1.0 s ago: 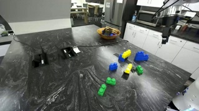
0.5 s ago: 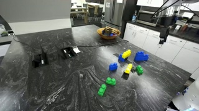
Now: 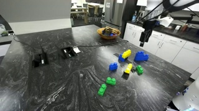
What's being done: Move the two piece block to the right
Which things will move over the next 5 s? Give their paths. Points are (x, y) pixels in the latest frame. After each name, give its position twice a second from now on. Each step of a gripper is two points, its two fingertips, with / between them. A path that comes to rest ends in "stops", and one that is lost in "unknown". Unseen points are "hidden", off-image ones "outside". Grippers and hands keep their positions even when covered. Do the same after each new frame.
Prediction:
gripper: (146, 42)/(142, 46) (139, 41)/(134, 45) (139, 42)/(133, 47) (128, 48)/(118, 50) (126, 48)/(116, 50) (127, 48)/(116, 50) (125, 55)/(113, 54) (123, 57)/(112, 55) (121, 60)/(110, 57) (118, 63)/(110, 59) (119, 67)/(111, 62)

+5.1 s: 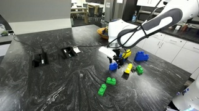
blue two-stud block: (113, 67) (113, 67) (115, 68) (115, 66) (117, 63) (123, 64) (131, 67) (133, 69) (136, 76) (139, 81) (139, 83)
gripper: (119, 68)/(111, 63) (118, 69)/(111, 64) (117, 69)/(112, 67) (115, 68)/(112, 66) (117, 64)/(113, 62) (127, 64)/(122, 64) (136, 67)/(132, 68) (137, 67)/(133, 68) (140, 75)/(137, 78) (144, 81)/(143, 85) (141, 78)/(141, 85)

